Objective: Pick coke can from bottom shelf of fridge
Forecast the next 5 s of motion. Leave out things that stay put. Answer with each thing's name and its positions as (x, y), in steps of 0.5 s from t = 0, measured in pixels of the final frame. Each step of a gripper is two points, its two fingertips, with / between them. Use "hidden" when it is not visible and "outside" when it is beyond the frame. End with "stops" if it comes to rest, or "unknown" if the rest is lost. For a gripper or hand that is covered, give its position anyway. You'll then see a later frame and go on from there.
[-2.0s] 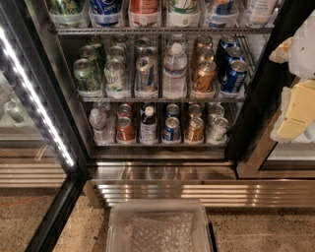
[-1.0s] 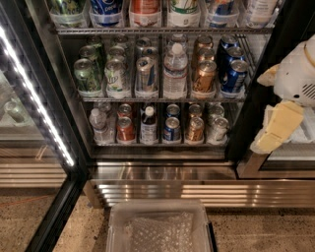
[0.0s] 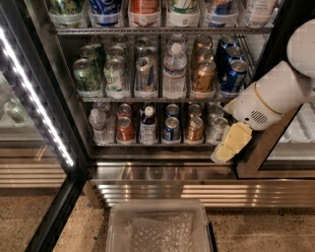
robot gripper with yellow fingers: (213, 160)/(224, 109) (205, 173)/(213, 124) (187, 185)/(192, 142) (168, 184)/(175, 144) (158, 182)/(165, 144) (147, 182)/(153, 143) (133, 179)/(140, 138) (126, 174)/(136, 131) (125, 173)/(135, 130) (127, 166)/(137, 126) (128, 163)/(138, 125)

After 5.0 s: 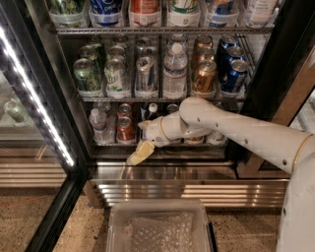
robot gripper with yellow fingers: (128, 163)/(138, 125) (124, 164)/(136, 127) (119, 161)/(130, 129) (121, 165)/(134, 130) (123, 164)/(137, 129) (122, 161)/(138, 127) (119, 158)/(135, 125) (116, 155)/(132, 122) (113, 152)/(130, 121) (114, 147)/(129, 121) (114, 142)/(127, 120)

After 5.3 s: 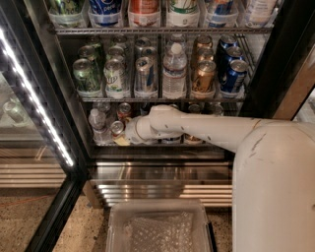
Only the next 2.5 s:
red coke can: (120, 133) (122, 134) (123, 134) (126, 133) (135, 137) (150, 144)
red coke can: (125, 117) (125, 117) (125, 117) (125, 119) (125, 128) (125, 129)
robot gripper with yellow fingers: (115, 139)/(127, 120) (115, 139)/(125, 120) (115, 139)/(126, 119) (118, 138)/(128, 118) (125, 144)/(134, 122) (139, 148)/(151, 127)

